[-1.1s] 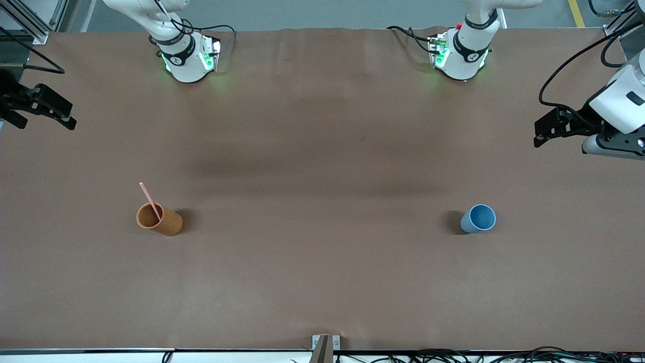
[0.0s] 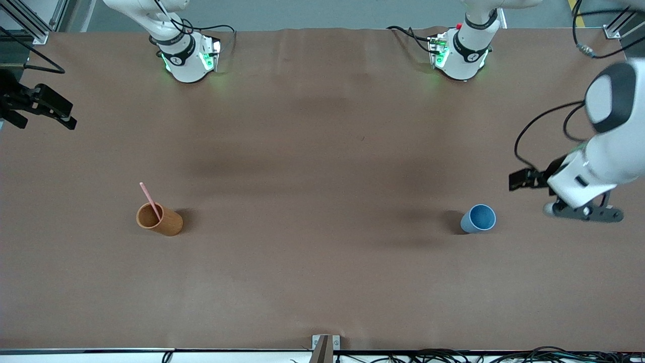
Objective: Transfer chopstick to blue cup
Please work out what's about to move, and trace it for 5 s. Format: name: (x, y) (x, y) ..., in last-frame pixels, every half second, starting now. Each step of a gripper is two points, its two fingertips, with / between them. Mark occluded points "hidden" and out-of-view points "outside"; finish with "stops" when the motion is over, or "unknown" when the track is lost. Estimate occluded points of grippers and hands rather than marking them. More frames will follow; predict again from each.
pink chopstick: (153, 206) (153, 206) (153, 206) (153, 206) (153, 206) (153, 206) (151, 206) (131, 197) (158, 191) (217, 189) (275, 186)
blue cup: (479, 219) (479, 219) (479, 219) (476, 220) (429, 207) (355, 187) (329, 182) stops
robot's left gripper: (511, 187)/(548, 192) (488, 217)/(518, 219) (477, 220)/(500, 222) (486, 221)/(488, 221) (445, 210)/(447, 209) (359, 182)/(361, 181) (336, 177)/(337, 177) (336, 180)/(342, 178) (358, 186)/(386, 179) (466, 173)/(503, 173) (507, 135)/(550, 140)
robot's right gripper: (28, 125)/(73, 126) (38, 133)/(81, 134) (85, 174)/(120, 176) (109, 190)/(139, 191) (129, 189)/(153, 189) (140, 190)/(149, 190) (141, 191)/(144, 191) (121, 182)/(124, 182) (97, 155)/(101, 155) (178, 148)/(182, 149) (267, 160)/(271, 161)

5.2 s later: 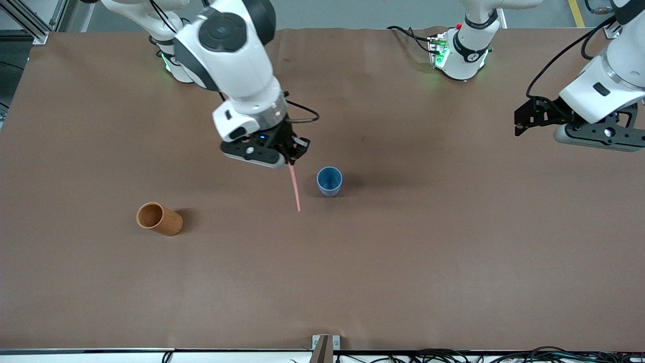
pink chopstick: (294, 186) (314, 173) (323, 166) (326, 169) (329, 171) (322, 166) stops
robot's right gripper: (289, 161)/(292, 161) (310, 151)/(314, 151) (320, 145)/(324, 145) (323, 155)/(326, 155) (317, 161)/(332, 164) (265, 171)/(299, 177) (176, 166)/(216, 171) (38, 150)/(83, 153) (6, 119)/(53, 122) stops

